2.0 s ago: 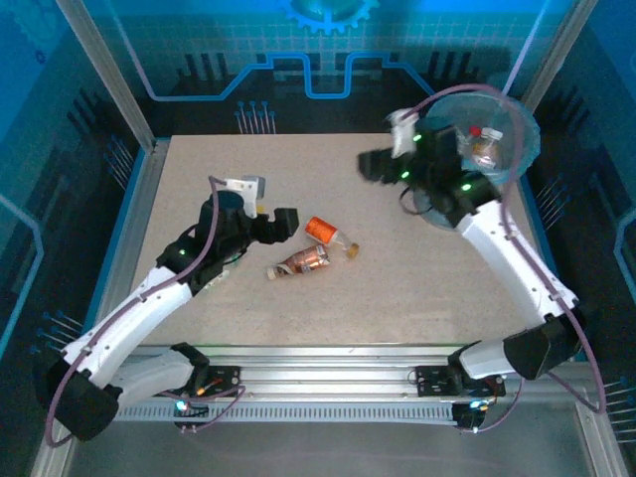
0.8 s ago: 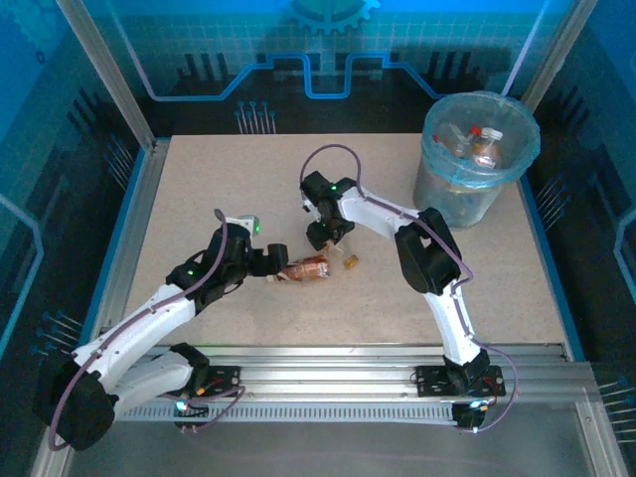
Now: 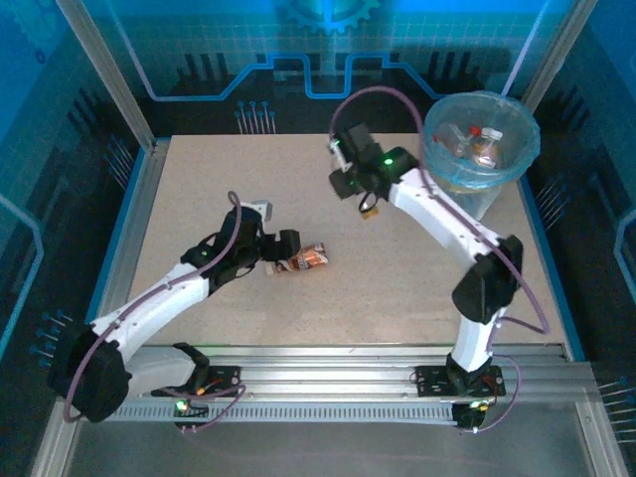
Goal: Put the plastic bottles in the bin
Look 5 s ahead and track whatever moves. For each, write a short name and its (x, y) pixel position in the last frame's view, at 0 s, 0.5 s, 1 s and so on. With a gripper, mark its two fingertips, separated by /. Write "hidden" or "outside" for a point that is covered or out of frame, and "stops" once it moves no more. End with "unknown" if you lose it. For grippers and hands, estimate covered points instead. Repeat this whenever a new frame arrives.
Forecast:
orange-label plastic bottle: (358, 190) hidden hidden hidden hidden (464, 157) stops
brown-label plastic bottle: (299, 259) (299, 261) (299, 263) (299, 262) (299, 261) (299, 261) (299, 261) (299, 261) (299, 262) (302, 260) (307, 236)
robot's left gripper: (265, 239)/(294, 238) (330, 172)/(358, 176) (345, 176)/(371, 181) (339, 186)/(366, 191) (335, 189)/(363, 195) (323, 180)/(353, 186) (277, 192)/(308, 195) (237, 250)/(268, 249) (228, 274)/(261, 271) (228, 275)/(260, 271) (233, 263)/(264, 259)
robot's right gripper: (342, 183)/(360, 173) (455, 97)/(481, 97) (444, 112)/(477, 111) (446, 123)/(472, 123) (454, 145)/(477, 148) (450, 132)/(481, 140) (371, 137)/(402, 130) (295, 260)/(300, 231) (300, 273)/(298, 245) (308, 276)/(306, 253) (316, 248)/(318, 229)

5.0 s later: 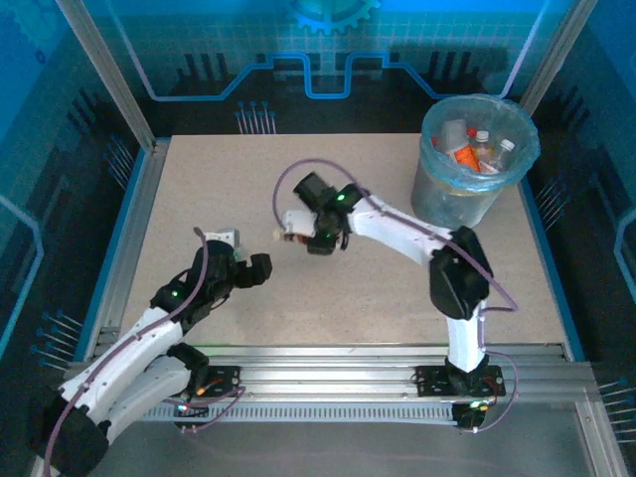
brown-label plastic bottle: (307, 236) hidden hidden hidden hidden (490, 157) stops
clear plastic bottle with green neck band: (219, 270) (219, 270) (219, 270) (219, 270) (219, 270) (219, 270) hidden hidden (261, 252) (277, 230) (298, 202)
robot's left gripper: (233, 262)/(264, 258) (311, 180)/(339, 183) (332, 195)/(360, 202) (331, 198)/(358, 204) (286, 206)/(317, 209) (187, 243)/(217, 223) (200, 276)/(226, 254) (222, 270)/(251, 252) (185, 270)/(214, 248) (183, 271)/(213, 249) (190, 261)/(222, 242)
robot's right gripper: (317, 246)/(319, 227) (414, 130)/(436, 121) (458, 135)/(494, 134) (463, 134)/(499, 136) (395, 145)/(429, 138) (279, 229)/(298, 207) (259, 266)/(275, 242) (273, 259)/(295, 245) (253, 274)/(267, 250) (237, 282)/(247, 256) (254, 277)/(262, 262)

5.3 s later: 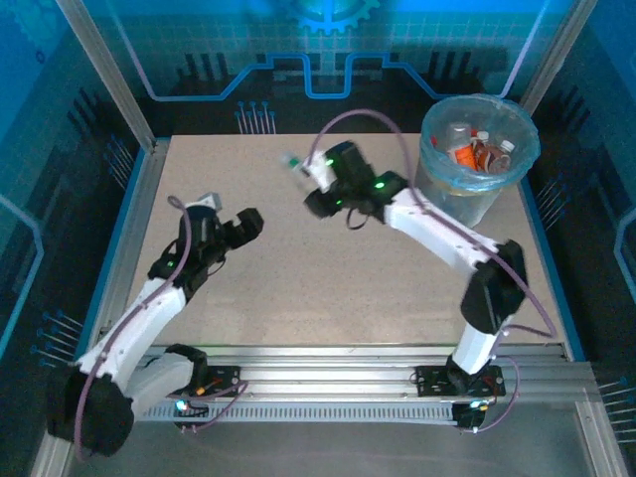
clear plastic bottle with green neck band: (311, 183) (442, 131) (489, 130) hidden hidden hidden (477, 145) stops
robot's left gripper: (228, 230)/(256, 216) (340, 193)/(369, 193) (352, 202)/(381, 203) (351, 204)/(381, 205) (348, 206)/(378, 208) (295, 187)/(328, 187) (193, 224)/(231, 219) (191, 227)/(225, 223) (206, 224)/(238, 222) stops
robot's right gripper: (311, 202)/(326, 187) (465, 146)/(492, 146) (465, 149)/(499, 151) (466, 145)/(490, 147) (467, 143)/(491, 146) (447, 134)/(484, 139) (428, 238)/(461, 237) (409, 245)/(439, 239) (408, 234)/(438, 228) (417, 221)/(451, 219) (417, 221)/(451, 220)

